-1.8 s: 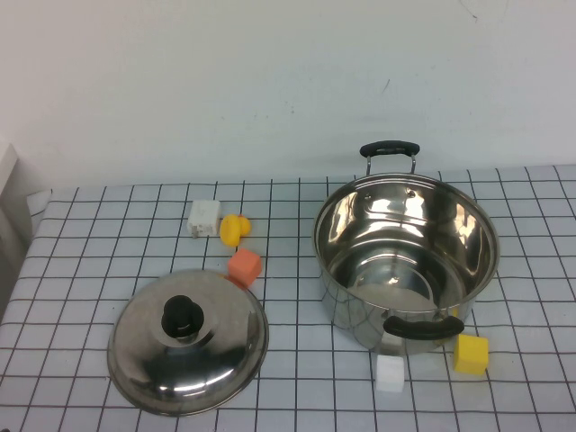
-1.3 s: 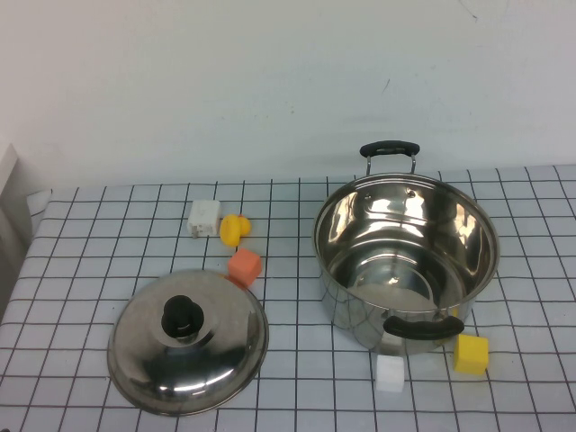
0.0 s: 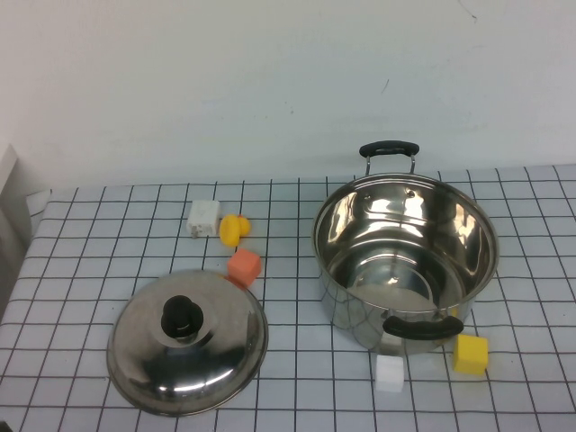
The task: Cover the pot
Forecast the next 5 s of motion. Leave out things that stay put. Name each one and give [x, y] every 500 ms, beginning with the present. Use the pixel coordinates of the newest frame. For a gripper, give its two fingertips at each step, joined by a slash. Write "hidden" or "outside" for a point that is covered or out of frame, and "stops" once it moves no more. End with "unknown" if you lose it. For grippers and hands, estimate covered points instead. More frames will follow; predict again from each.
steel pot lid with black knob: [188, 342] [188, 342] [188, 342] [188, 342] [188, 342] [188, 342] [188, 342] [188, 342] [186, 341] [216, 294] [255, 234]
robot's left gripper: outside outside outside outside outside [51, 215]/[51, 215] [160, 247]/[169, 249] [160, 285]/[202, 296] [164, 297]/[198, 304] [153, 286]/[177, 288] [171, 173]/[199, 177]

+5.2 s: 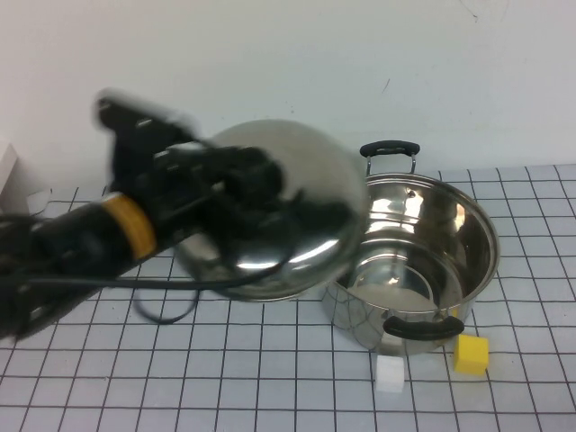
steel pot lid with black knob: [271, 211] [390, 196] [401, 223] [408, 234] [408, 240] stops
robot's left gripper: [257, 146]/[285, 156] [394, 124]/[422, 134] [404, 174]/[428, 183] [412, 180]/[436, 190] [412, 184]/[436, 195] [413, 184]/[437, 196] [418, 170]/[447, 189] [395, 91]/[412, 100] outside [128, 195]/[128, 195] [112, 289]/[112, 289]

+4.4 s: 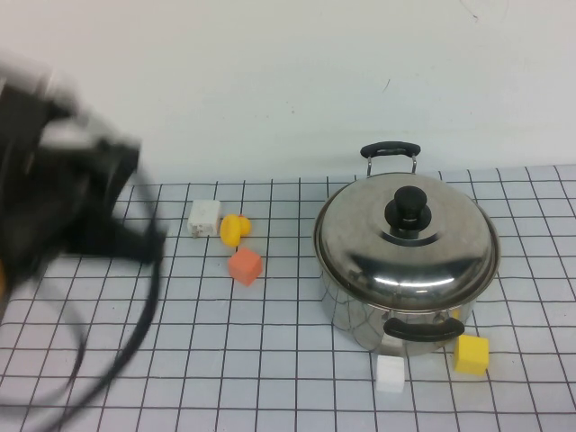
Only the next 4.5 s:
robot's left gripper: [143, 151]/[143, 151] [112, 283]/[112, 283] [105, 289]/[105, 289] [16, 308]/[16, 308] outside [4, 427]/[4, 427] outside outside stops

